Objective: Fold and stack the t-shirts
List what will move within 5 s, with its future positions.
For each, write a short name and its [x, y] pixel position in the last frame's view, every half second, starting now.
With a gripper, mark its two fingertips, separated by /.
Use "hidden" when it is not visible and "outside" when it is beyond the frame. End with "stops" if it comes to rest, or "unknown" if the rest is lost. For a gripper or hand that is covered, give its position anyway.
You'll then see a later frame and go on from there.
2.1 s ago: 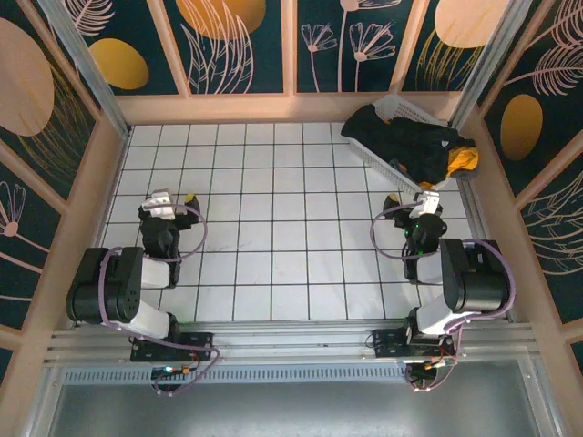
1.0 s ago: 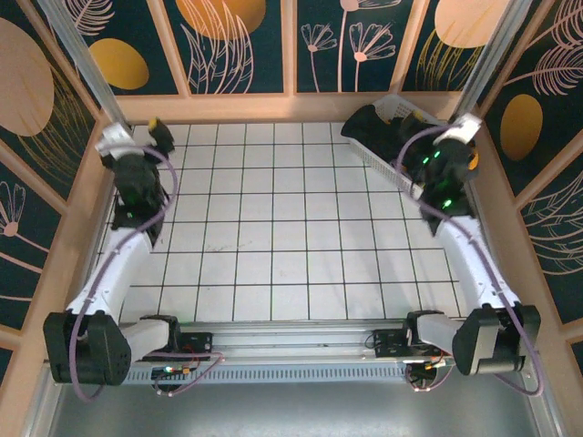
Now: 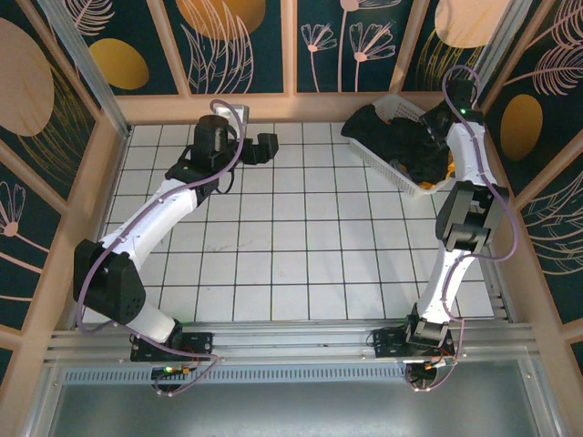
black t-shirt: [407, 143] [407, 141] [386, 96] [291, 144] [252, 212] [252, 212] [252, 212] [249, 214] [246, 189] [247, 131] [247, 126]
left gripper: [262, 137]/[275, 137] [260, 133]/[272, 134] [249, 126]/[261, 127] [179, 127]/[200, 117] [189, 169]/[201, 164] [185, 211]/[203, 198] [198, 217]/[208, 209] [192, 204]/[198, 199] [178, 151]/[183, 147] [148, 81]/[153, 78] [131, 115]/[137, 112]
right gripper: [423, 124]/[439, 145] [430, 121]/[435, 127] [408, 17]/[414, 21] [240, 86]/[245, 92] [235, 182]/[244, 192] [300, 178]/[308, 189] [318, 183]/[324, 197] [319, 198]/[323, 206] [324, 168]/[328, 173] [342, 109]/[346, 113] [350, 131]/[355, 137]

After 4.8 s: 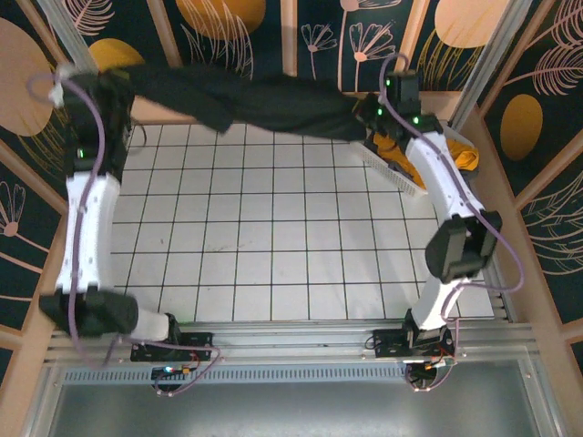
black t-shirt: [248, 102] [245, 162] [243, 198] [243, 199] [243, 199] [243, 199] [242, 201] [240, 204] [240, 204] [240, 204] [253, 183]
left gripper: [120, 75]/[126, 72] [148, 175]/[154, 172] [167, 238]/[176, 229] [167, 238]/[180, 225] [160, 233]/[169, 224] [153, 229]/[158, 224] [156, 235]/[160, 232] [162, 245]/[166, 241] [163, 245]/[167, 241] [163, 243]/[167, 239] [144, 198]/[148, 195]
right gripper: [354, 107]/[358, 113] [344, 166]/[349, 173] [339, 202]/[345, 210] [341, 203]/[348, 211] [346, 202]/[352, 209] [350, 201]/[355, 207] [327, 183]/[335, 191] [297, 162]/[308, 172] [293, 170]/[307, 178] [300, 170]/[305, 174] [323, 132]/[328, 136]

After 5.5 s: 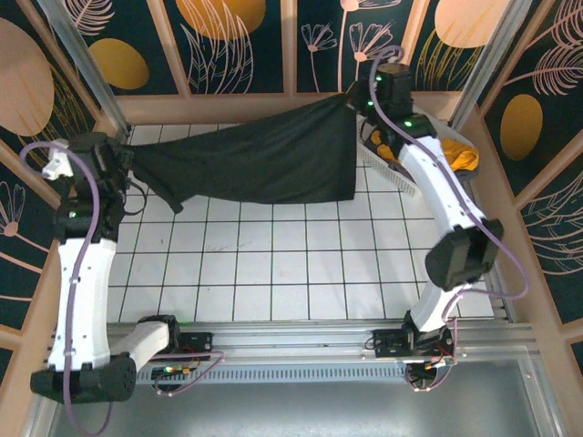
black t-shirt: [266, 162] [259, 171] [252, 180] [187, 48] [235, 171] [240, 186] [242, 193] stops
left gripper: [126, 154]/[129, 150] [129, 132]/[133, 128] [133, 109]/[137, 106] [34, 12]/[38, 8] [125, 188]/[129, 184] [149, 234]/[153, 230] [168, 271]/[173, 266] [176, 297]/[188, 283] [181, 310]/[197, 291] [184, 292]/[192, 283] [185, 285]/[191, 280]
right gripper: [347, 94]/[351, 98] [341, 76]/[345, 81] [335, 59]/[339, 64] [381, 10]/[385, 14] [359, 165]/[362, 169] [351, 188]/[356, 194] [345, 203]/[352, 210] [345, 207]/[355, 216] [347, 210]/[359, 219] [350, 216]/[362, 224] [352, 216]/[360, 222]

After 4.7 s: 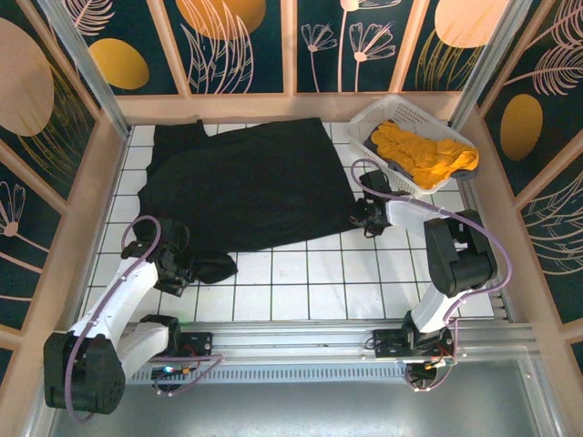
black t-shirt: [240, 193] [242, 192] [260, 209] [259, 197] [260, 191] stops
left gripper: [185, 285]/[190, 280] [186, 285]/[191, 280] [181, 300]/[187, 297] [166, 251]/[171, 248] [171, 214]/[177, 209] [174, 203]/[179, 199] [178, 195]/[186, 190] [172, 223]/[187, 206] [164, 256]/[179, 240] [165, 252]/[177, 241] [169, 245]/[176, 239]
right gripper: [352, 218]/[363, 226] [353, 214]/[359, 219] [369, 242]/[374, 248] [363, 223]/[369, 229] [355, 190]/[361, 197] [359, 185]/[364, 191] [355, 183]/[363, 193] [360, 195]/[371, 207] [362, 217]/[375, 228] [362, 214]/[373, 223] [360, 211]/[368, 217]

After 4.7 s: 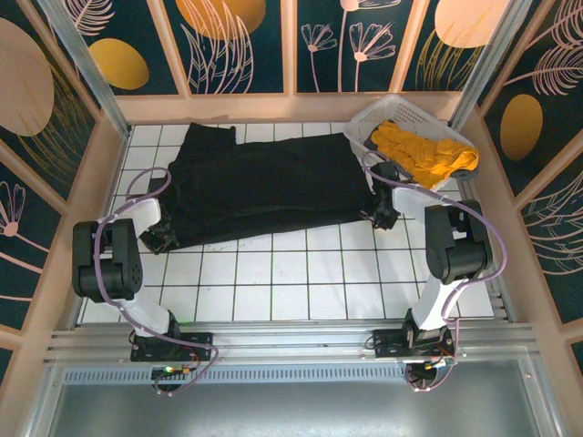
black t-shirt: [260, 188] [260, 187] [261, 203] [263, 219] stops
left gripper: [166, 250]/[176, 241] [170, 241]/[176, 238] [165, 255]/[174, 249] [160, 269]/[172, 261] [180, 269]/[194, 248] [196, 266]/[208, 247] [199, 242]/[209, 235] [210, 221]/[220, 219] [214, 218]/[232, 211] [216, 222]/[244, 202] [223, 226]/[250, 209]
right gripper: [362, 213]/[373, 221] [359, 210]/[365, 215] [363, 232]/[371, 239] [368, 253]/[376, 264] [357, 238]/[379, 253] [351, 233]/[372, 248] [356, 231]/[375, 247] [359, 231]/[377, 247] [360, 235]/[377, 254] [358, 239]/[373, 264] [352, 237]/[363, 264]

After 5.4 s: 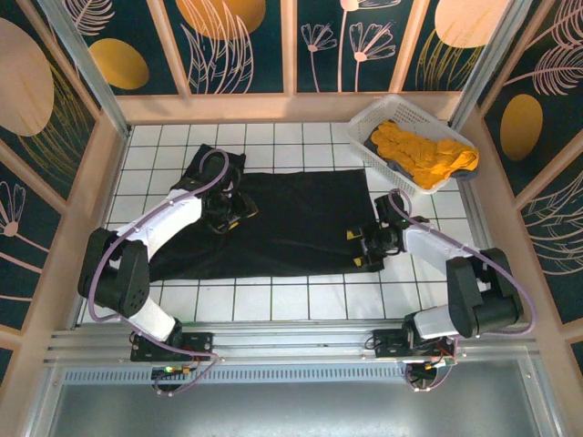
black t-shirt: [263, 221] [263, 221] [263, 221] [265, 225] [267, 228] [266, 232] [262, 235] stops
white laundry basket: [412, 144] [412, 144] [412, 144] [412, 144] [412, 144] [412, 144] [412, 144] [415, 143] [424, 142] [432, 143] [432, 143]
orange t-shirt: [424, 154] [424, 154] [424, 154] [424, 154] [424, 154] [424, 154] [424, 154] [427, 152] [436, 151] [445, 152] [445, 152]
left gripper: [229, 229]/[254, 214] [232, 232]/[259, 212] [224, 228]/[242, 213] [204, 239]/[219, 225] [183, 250]/[195, 237] [167, 262]/[177, 252] [157, 256]/[167, 246] [162, 212]/[176, 197] [185, 174]/[202, 157] [198, 167]/[210, 154] [209, 164]/[216, 156]
right gripper: [348, 235]/[356, 263] [360, 213]/[367, 238] [367, 213]/[376, 230] [366, 232]/[377, 247] [364, 251]/[377, 264] [362, 263]/[376, 275] [357, 248]/[372, 259] [351, 196]/[365, 208] [353, 156]/[365, 169] [353, 157]/[365, 170] [344, 159]/[359, 172]

